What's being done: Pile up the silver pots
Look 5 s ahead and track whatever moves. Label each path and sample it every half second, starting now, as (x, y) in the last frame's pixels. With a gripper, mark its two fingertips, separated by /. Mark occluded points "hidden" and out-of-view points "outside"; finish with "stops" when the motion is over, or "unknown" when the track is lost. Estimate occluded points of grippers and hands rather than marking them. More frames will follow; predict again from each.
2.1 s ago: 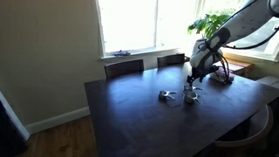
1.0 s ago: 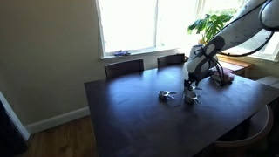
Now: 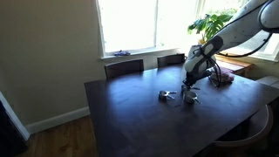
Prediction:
medium silver pot: (187, 89) (186, 88) (185, 87) (185, 84) (188, 86) (192, 90) (194, 91) (195, 92) (193, 92) (191, 93) (191, 94)
gripper: (190, 89)/(189, 89) (189, 89)/(188, 89) (187, 88)/(187, 88) (187, 84)/(186, 84) (190, 85)/(190, 85) (194, 91)/(194, 91) (194, 91)/(194, 91) (197, 91)/(197, 91) (195, 92)/(194, 92) stops

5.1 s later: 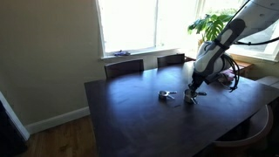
small silver pot: (164, 95) (164, 95) (164, 95) (164, 95) (164, 95) (164, 95) (164, 95) (164, 95) (164, 93) (164, 91) (165, 88)
smallest silver pot: (165, 94) (165, 94) (165, 94) (165, 94) (165, 94) (165, 94) (165, 94) (164, 94) (164, 92) (163, 90) (164, 86)
gripper: (193, 93)/(192, 93) (193, 90)/(188, 93) (189, 86)/(181, 90) (183, 84)/(177, 90) (179, 84)/(176, 91) (178, 84)/(175, 92) (172, 88)/(171, 96) (169, 92)/(169, 97) (168, 94)/(168, 96) (169, 94)/(169, 94) (170, 87)/(170, 88)

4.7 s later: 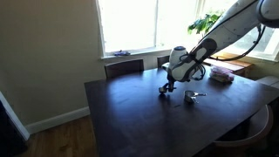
small silver pot: (164, 90) (167, 87) (170, 87) (170, 81) (170, 77) (172, 78) (175, 78) (180, 79) (187, 83) (194, 85) (196, 86)
smallest silver pot: (163, 89) (166, 86) (169, 85) (168, 80) (168, 76) (171, 77) (175, 77) (179, 77) (186, 81) (193, 83) (195, 86)
gripper: (169, 91)/(169, 91) (171, 87)/(171, 88) (175, 86)/(175, 87) (174, 82)/(174, 83) (178, 77)/(178, 78) (179, 79)/(179, 80) (180, 79)/(180, 80) (186, 78)/(186, 79) (192, 81)/(192, 82) (200, 83)/(200, 83) (202, 84)/(202, 85)

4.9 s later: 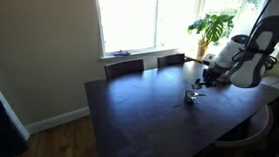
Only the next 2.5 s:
medium silver pot: (191, 95) (191, 95) (188, 94) (185, 93) stops
large silver pot: (191, 97) (191, 97) (187, 96) (184, 96) stops
small silver pot: (198, 86) (192, 88) (188, 90) (184, 91) stops
smallest silver pot: (197, 85) (191, 87) (187, 89) (181, 91) stops
gripper: (203, 84)/(203, 85) (197, 86)/(198, 87) (194, 91)/(194, 91) (188, 87)/(188, 88) (185, 85)/(188, 91) (186, 82)/(191, 92)

